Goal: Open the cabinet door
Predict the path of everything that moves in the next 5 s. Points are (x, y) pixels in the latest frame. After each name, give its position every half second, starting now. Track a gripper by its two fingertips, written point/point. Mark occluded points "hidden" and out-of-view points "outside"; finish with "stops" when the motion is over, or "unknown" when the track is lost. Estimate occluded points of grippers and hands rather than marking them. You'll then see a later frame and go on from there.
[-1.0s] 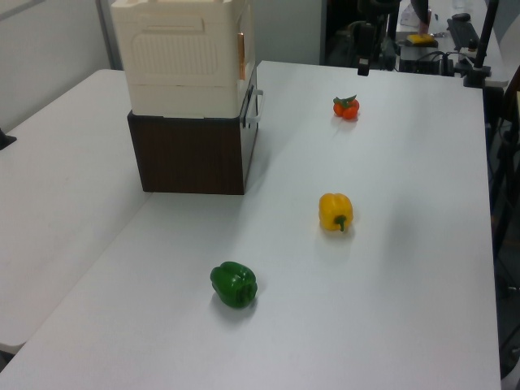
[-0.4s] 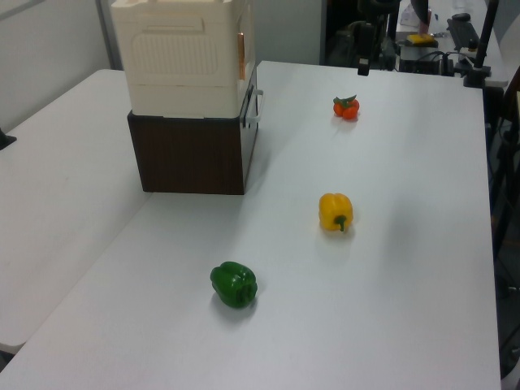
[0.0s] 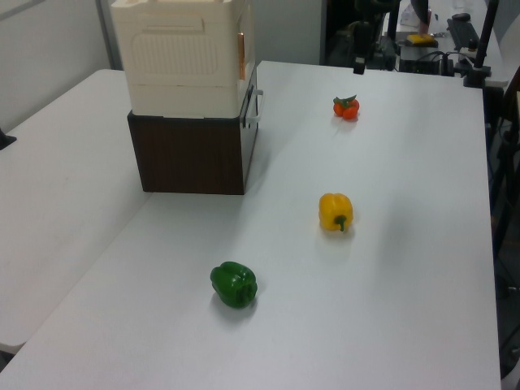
gripper: (367, 61)/(359, 75) (331, 34)/(323, 47) (303, 13)/(294, 25) (283, 15)/(273, 28) (263, 34)/(256, 43) (254, 39)/(248, 49) (245, 48)/(239, 59) (242, 47)/(237, 57) (240, 50)/(239, 53) (241, 50)/(240, 53) (245, 49)/(243, 52)

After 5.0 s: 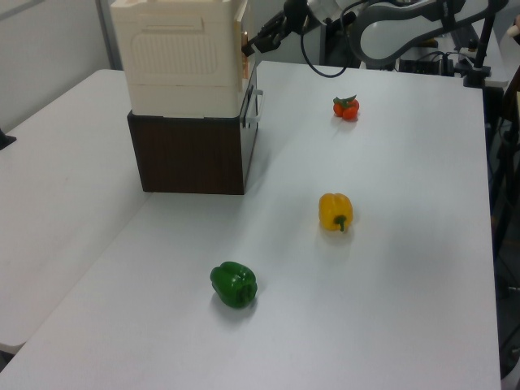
cream cabinet door with copper handle: (247, 42) (250, 42) (253, 42) (255, 42) (256, 42) (259, 41) (271, 39) (285, 35) (293, 31) (296, 29) (298, 27)
gripper: (245, 49)/(244, 52) (255, 38)/(251, 45) (277, 16)/(268, 31) (290, 8)/(276, 20) (278, 20)/(259, 26) (273, 30)/(250, 40) (296, 28)/(271, 39) (320, 18)/(295, 32) (342, 6)/(319, 19) outside/(348, 6) outside/(362, 11)

